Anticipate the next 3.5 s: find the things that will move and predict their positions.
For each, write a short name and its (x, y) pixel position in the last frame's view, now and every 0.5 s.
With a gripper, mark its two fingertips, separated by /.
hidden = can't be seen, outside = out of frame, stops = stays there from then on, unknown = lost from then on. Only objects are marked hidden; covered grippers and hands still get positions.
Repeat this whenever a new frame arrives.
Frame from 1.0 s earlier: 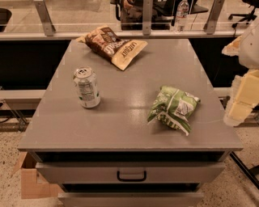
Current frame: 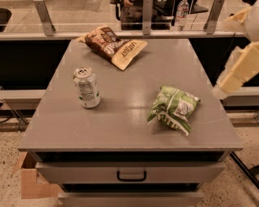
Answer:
green chip bag: (174, 109) (174, 109) (174, 109) (174, 109) (174, 109) (173, 106) (171, 98) (171, 97)
robot gripper: (217, 95)/(224, 23) (200, 79)/(209, 17) (190, 75)/(205, 17) (186, 78)/(205, 22) (185, 90)/(208, 38) (182, 97)/(207, 52) (176, 95)/(196, 59) (176, 95)/(196, 58)

